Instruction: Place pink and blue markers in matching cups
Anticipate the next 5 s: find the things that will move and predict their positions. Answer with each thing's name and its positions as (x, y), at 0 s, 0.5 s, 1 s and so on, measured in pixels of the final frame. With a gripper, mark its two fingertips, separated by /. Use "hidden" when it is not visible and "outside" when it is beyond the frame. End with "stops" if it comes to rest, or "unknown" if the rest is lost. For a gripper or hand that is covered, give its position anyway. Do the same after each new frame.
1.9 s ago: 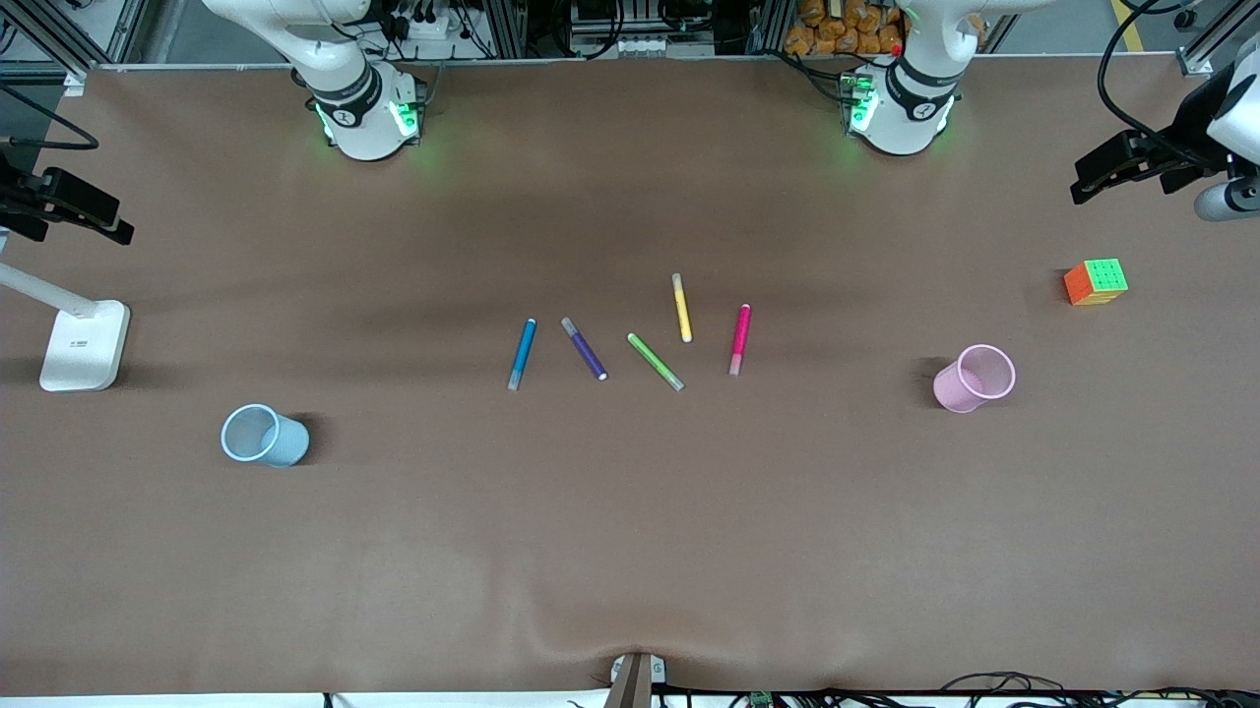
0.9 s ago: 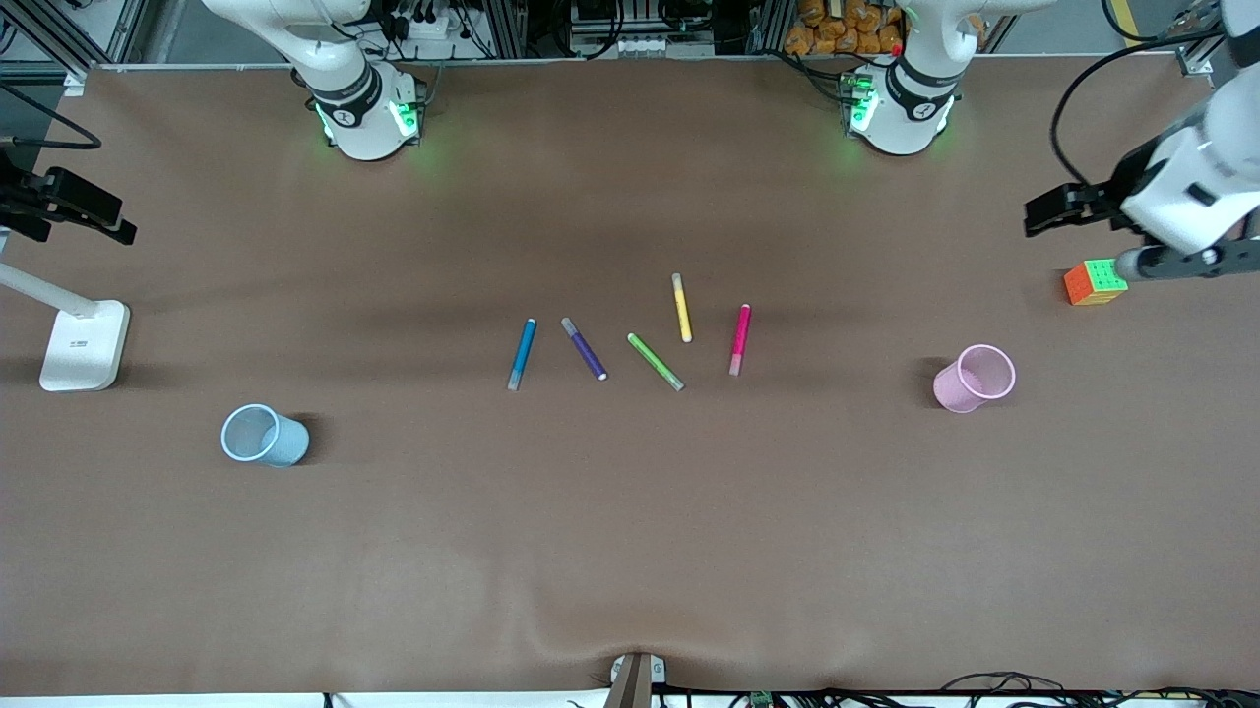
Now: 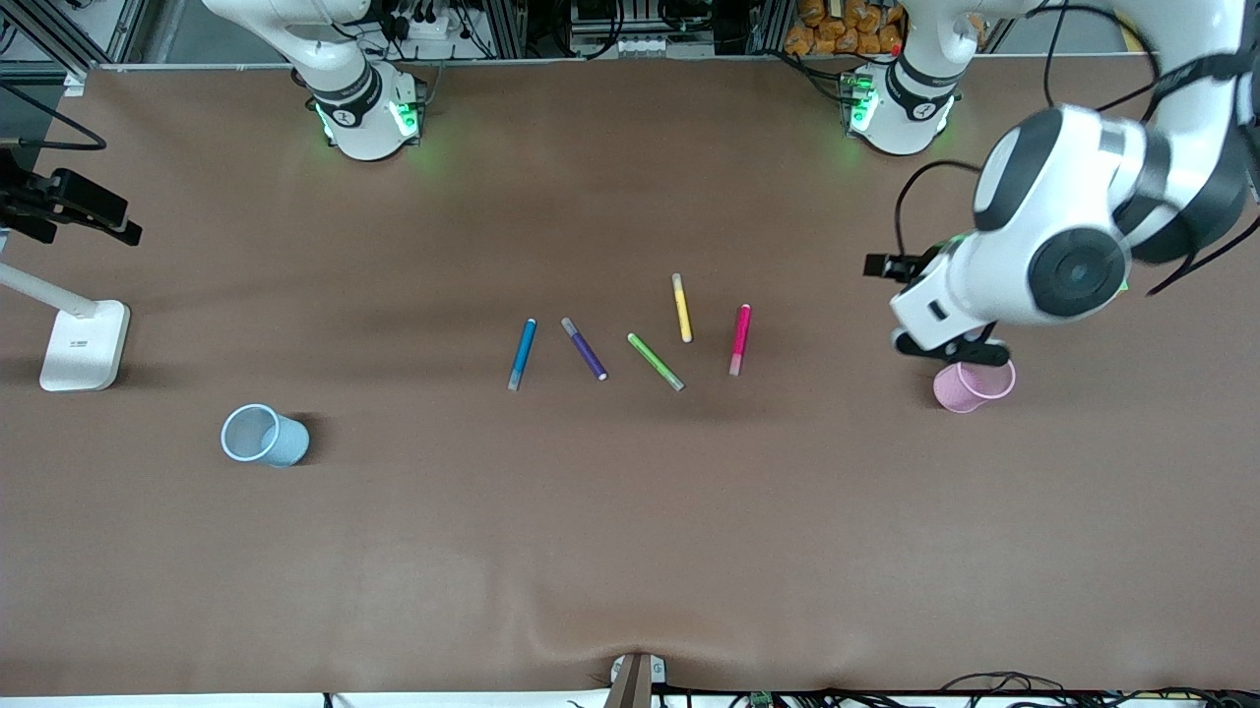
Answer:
pink marker: (740, 338) (740, 338) (740, 338) (740, 338) hidden hidden hidden hidden hidden hidden (988, 395)
robot's left gripper: (881, 271)/(948, 279) (833, 310)/(895, 319) (786, 333)/(844, 341) (761, 340)/(815, 343) (730, 326)/(780, 328) (733, 338)/(772, 342) (725, 344)/(759, 348) (723, 349)/(749, 353) (730, 354)/(740, 355) (769, 391)/(779, 392) (933, 416)/(946, 417)
robot's right gripper: (58, 235)/(136, 237) (58, 236)/(136, 238) (55, 236)/(133, 239) (78, 250)/(153, 252) (138, 268)/(213, 264) (209, 295)/(281, 288) (306, 320)/(374, 326) (375, 366)/(437, 375) (420, 386)/(478, 394) (472, 398)/(527, 401) (473, 401)/(527, 402)

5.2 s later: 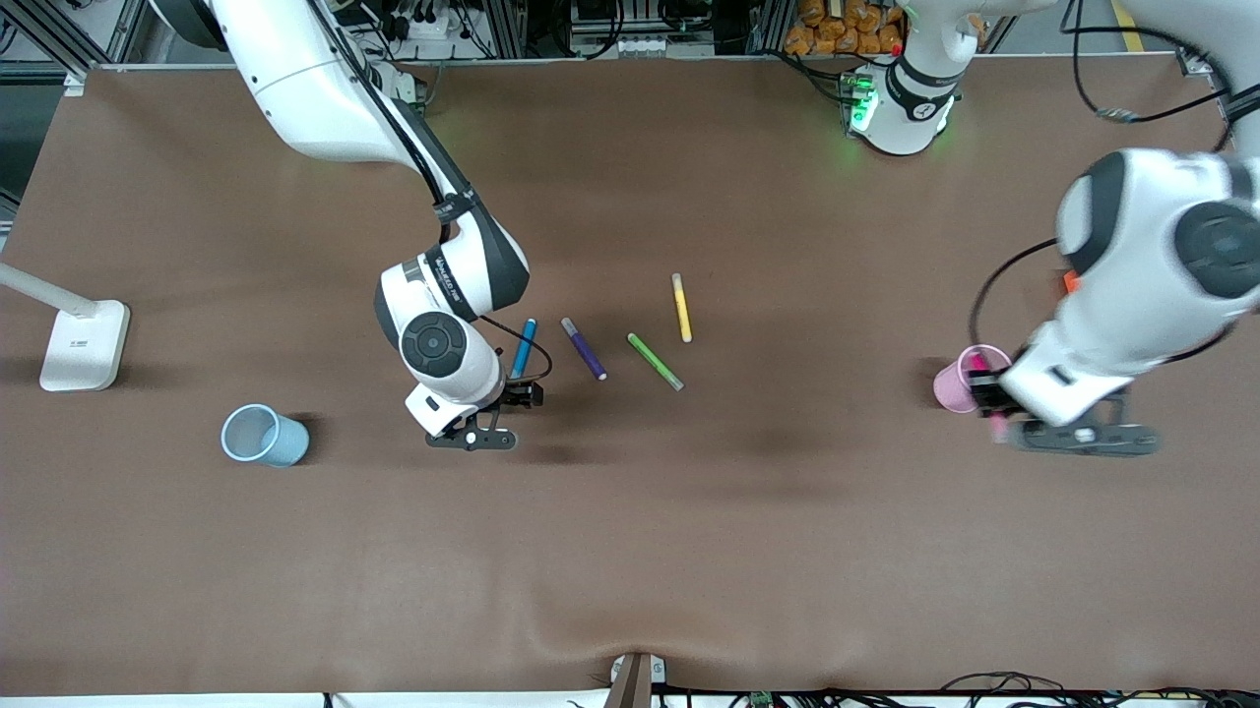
pink marker: (988, 395) (1106, 366) (1105, 357) (1091, 350) (1046, 355) (1042, 366) (1042, 372) (1022, 384) (1010, 386) (1002, 385) (993, 384)
blue marker: (522, 354) (522, 354) hidden hidden (522, 354) (521, 354) (513, 355) (484, 365) (456, 367) (429, 365) (392, 368)
robot's left gripper: (992, 415)/(1006, 415) (1106, 387)/(1121, 387) (1139, 378)/(1154, 377) (1094, 370)/(1108, 368) (1050, 368)/(1062, 365) (1042, 381)/(1054, 377) (1048, 385)/(1060, 384) (1023, 397)/(1034, 396) (1009, 403)/(1020, 403) (1003, 396)/(1014, 396) (997, 395)/(1008, 395)
robot's right gripper: (472, 400)/(526, 402) (474, 396)/(525, 397) (491, 385)/(541, 385) (500, 371)/(550, 371) (496, 366)/(545, 367) (499, 368)/(539, 370) (511, 376)/(520, 377) (475, 405)/(485, 404) (463, 401)/(474, 400) (417, 398)/(428, 397) (392, 392)/(402, 389)

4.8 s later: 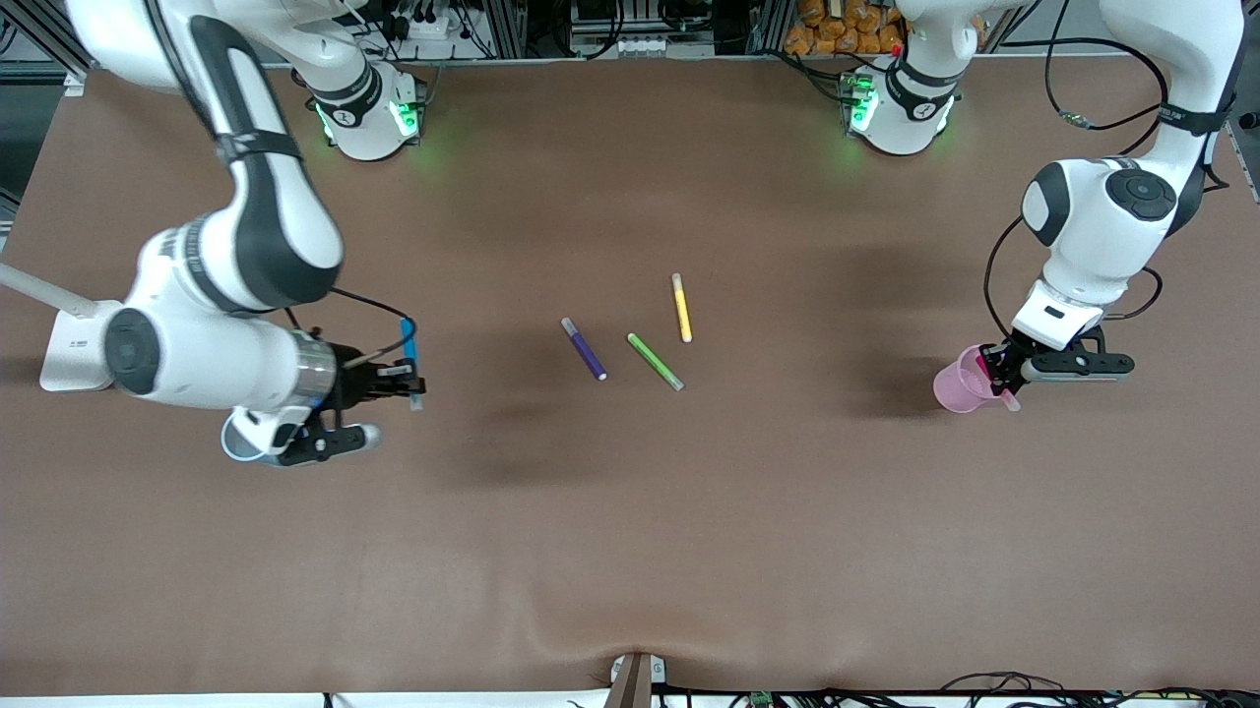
blue marker: (412, 364) (356, 376) (300, 387) (264, 401) (242, 426) (236, 441) (241, 440) (248, 437) (253, 437) stops
robot's left gripper: (1000, 395)/(1011, 395) (995, 397)/(1006, 397) (989, 401)/(1004, 401) (997, 420)/(1053, 422) (1022, 427)/(1090, 430) (1035, 407)/(1108, 411) (1086, 367)/(1167, 369) (1113, 315)/(1200, 316) (1107, 263)/(1197, 265) (1087, 222)/(1177, 221) (1084, 221)/(1171, 221)
robot's right gripper: (412, 388)/(422, 386) (356, 403)/(365, 398) (305, 414)/(312, 406) (276, 418)/(281, 408) (245, 435)/(250, 424) (244, 453)/(249, 441) (249, 441)/(252, 430) (259, 436)/(261, 425) (265, 435)/(267, 425) (260, 437)/(263, 422) (242, 462)/(255, 404)

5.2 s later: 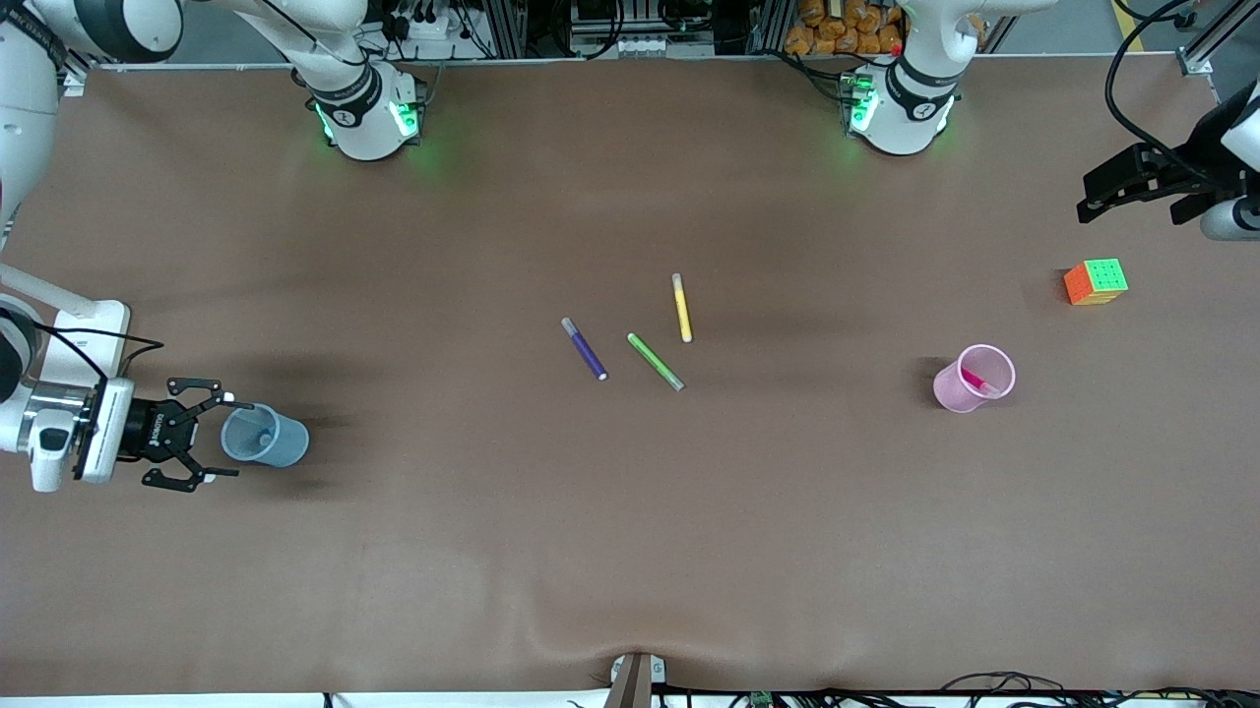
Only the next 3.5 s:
robot's left gripper: (1084, 221)/(1171, 221) (1094, 222)/(1181, 220) (1102, 219)/(1189, 216) (1111, 213)/(1198, 208) (1068, 219)/(1153, 211) (1083, 219)/(1167, 209) (1080, 214)/(1164, 204) (1096, 211)/(1181, 201)
robot's right gripper: (240, 468)/(254, 408) (224, 452)/(248, 388) (177, 406)/(222, 349) (141, 343)/(203, 309) (99, 279)/(173, 270) (80, 248)/(157, 247) (72, 234)/(149, 239) (65, 243)/(143, 245)

